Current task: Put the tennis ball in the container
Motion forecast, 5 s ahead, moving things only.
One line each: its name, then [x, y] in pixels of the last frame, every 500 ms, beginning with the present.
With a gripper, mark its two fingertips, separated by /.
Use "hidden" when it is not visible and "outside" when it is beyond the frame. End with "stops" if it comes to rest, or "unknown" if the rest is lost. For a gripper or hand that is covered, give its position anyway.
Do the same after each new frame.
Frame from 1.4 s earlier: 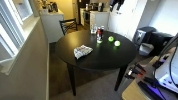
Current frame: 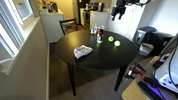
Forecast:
gripper: [119, 19]/[113, 21] [119, 25]/[113, 26] [122, 29]/[116, 31] [127, 33]/[121, 34] [128, 33]/[122, 35] [126, 36]/[121, 38] [124, 39]/[118, 41] [122, 42]/[116, 43] [121, 43]/[115, 44] [120, 43]/[116, 44] [120, 42]/[116, 43]

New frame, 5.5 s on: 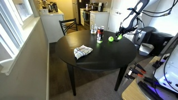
green tennis ball: [119, 37] [117, 31] [116, 29] [115, 28] [109, 26] [103, 21] [103, 22] [104, 23] [102, 23] [100, 23] [100, 30]
gripper: [121, 37]/[117, 38] [118, 31]/[114, 31] [117, 28]/[112, 29] [117, 28]/[112, 29] [111, 26]/[107, 26] [104, 22]/[100, 22] [103, 24]/[99, 24] [106, 24]/[102, 24] [104, 23]/[100, 23] [101, 24]/[98, 23] [101, 25]/[98, 24]

